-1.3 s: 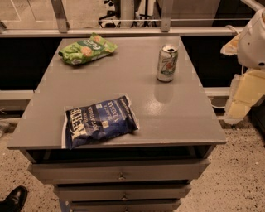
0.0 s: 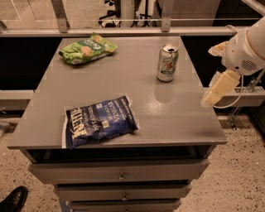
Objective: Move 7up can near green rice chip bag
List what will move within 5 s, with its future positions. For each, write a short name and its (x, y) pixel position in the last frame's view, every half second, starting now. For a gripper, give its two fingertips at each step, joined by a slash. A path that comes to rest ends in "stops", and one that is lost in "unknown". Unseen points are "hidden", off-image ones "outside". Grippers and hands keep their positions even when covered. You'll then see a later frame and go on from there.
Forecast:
7up can: (167, 63) (167, 63) (167, 63) (167, 63) (165, 62) (162, 57) (161, 49) (155, 49) (139, 41) (122, 32) (115, 37)
robot gripper: (204, 104)/(209, 51) (188, 91)/(202, 47) (174, 80)/(194, 45) (162, 73)/(180, 46) (152, 65)/(162, 50) (148, 58)/(157, 45) (149, 50)/(157, 38) (142, 49)/(150, 37) (127, 40)/(135, 30) (109, 31)/(117, 21) (102, 36)/(111, 26)

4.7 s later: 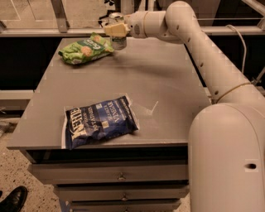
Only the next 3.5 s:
7up can: (117, 31) (114, 40) (112, 45) (112, 47) stops
robot gripper: (104, 30)/(113, 21) (102, 38)/(110, 29) (100, 43)/(108, 34) (99, 44)/(107, 35) (98, 46)/(111, 34) (100, 48)/(118, 32) (107, 48)/(133, 31) (125, 50)/(151, 32)

